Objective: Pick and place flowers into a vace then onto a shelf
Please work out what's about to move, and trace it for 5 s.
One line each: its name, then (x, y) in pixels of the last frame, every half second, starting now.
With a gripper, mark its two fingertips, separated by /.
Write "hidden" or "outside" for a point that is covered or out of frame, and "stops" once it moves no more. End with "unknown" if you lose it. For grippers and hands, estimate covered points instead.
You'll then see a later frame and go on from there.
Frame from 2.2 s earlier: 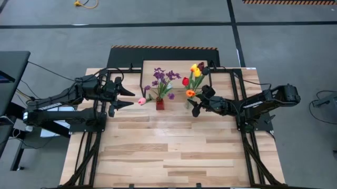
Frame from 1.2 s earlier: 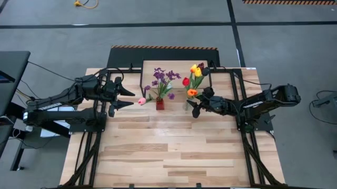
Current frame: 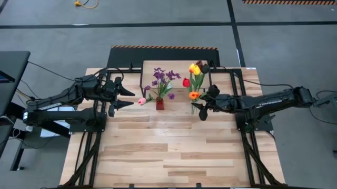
glass vase with multicolored tulips: (195, 84) (194, 78) (201, 65) (208, 56) (208, 50) stops
robot's right gripper: (192, 103)/(195, 97) (192, 98)/(194, 91) (196, 85)/(200, 79) (200, 77)/(204, 71) (201, 69)/(205, 64) (201, 66)/(205, 62) (199, 69)/(205, 62) (201, 70)/(206, 63) (205, 72)/(210, 65) (208, 78)/(213, 70) (215, 92)/(216, 82)

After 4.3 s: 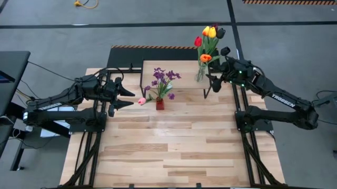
robot's left gripper: (134, 95)/(133, 102) (134, 97)/(133, 103) (133, 103)/(132, 110) (133, 109)/(135, 117) (137, 114)/(141, 120) (150, 129)/(155, 135) (162, 133)/(168, 138) (163, 117)/(169, 120) (148, 120)/(154, 124) (149, 114)/(155, 117) (145, 111)/(151, 113)
robot's right gripper: (206, 74)/(211, 67) (213, 85)/(216, 76) (216, 99)/(216, 89) (217, 100)/(218, 91) (217, 101)/(218, 91) (217, 104)/(218, 94) (218, 106)/(219, 96) (219, 107)/(220, 97) (219, 107)/(220, 97) (219, 104)/(220, 95) (219, 103)/(221, 94)

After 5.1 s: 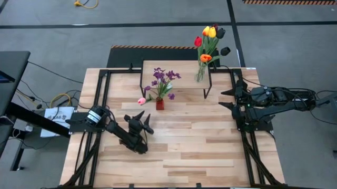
robot's left gripper: (145, 111)/(150, 114) (150, 121)/(152, 122) (156, 120)/(159, 122) (156, 120)/(159, 122) (155, 123)/(161, 126) (152, 126)/(159, 133) (151, 135)/(158, 142) (165, 142)/(170, 150) (160, 134)/(163, 140) (156, 115)/(160, 120) (154, 109)/(159, 113)

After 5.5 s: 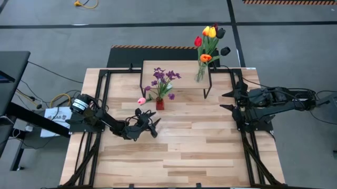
robot's left gripper: (157, 112)/(161, 117) (161, 123)/(164, 130) (161, 131)/(163, 138) (164, 135)/(165, 143) (164, 135)/(165, 143) (164, 136)/(165, 143) (164, 136)/(165, 144) (164, 137)/(165, 144) (164, 137)/(165, 145) (164, 140)/(164, 148) (161, 141)/(161, 149)
robot's right gripper: (220, 105)/(222, 96) (218, 107)/(219, 99) (204, 109)/(204, 109) (191, 112)/(191, 112) (177, 104)/(177, 104) (168, 101)/(168, 101) (165, 98)/(165, 98) (164, 98)/(164, 98) (164, 98)/(164, 98) (173, 106)/(173, 106) (171, 108)/(171, 108)

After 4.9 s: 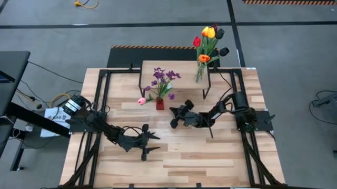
robot's right gripper: (172, 107)/(172, 107) (167, 109)/(167, 109) (166, 108)/(166, 108) (163, 109)/(163, 109) (161, 111)/(161, 111) (163, 107)/(163, 107) (162, 107)/(162, 107) (159, 109)/(159, 109) (165, 109)/(165, 109) (165, 102)/(165, 102) (162, 101)/(162, 101)

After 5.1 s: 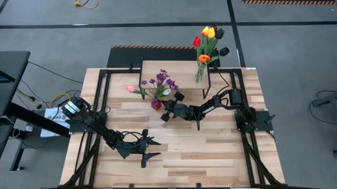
robot's left gripper: (161, 145)/(161, 153) (161, 145)/(161, 153) (161, 145)/(161, 153) (161, 145)/(161, 153) (161, 145)/(161, 153) (161, 143)/(162, 151) (150, 131)/(154, 137) (147, 116)/(152, 120) (148, 111)/(154, 115) (153, 112)/(157, 116) (153, 111)/(158, 116)
robot's right gripper: (162, 101)/(162, 101) (160, 105)/(160, 105) (162, 102)/(162, 102) (159, 102)/(159, 102) (158, 107)/(158, 107) (164, 114)/(164, 114) (184, 108)/(184, 108) (190, 107)/(190, 107) stops

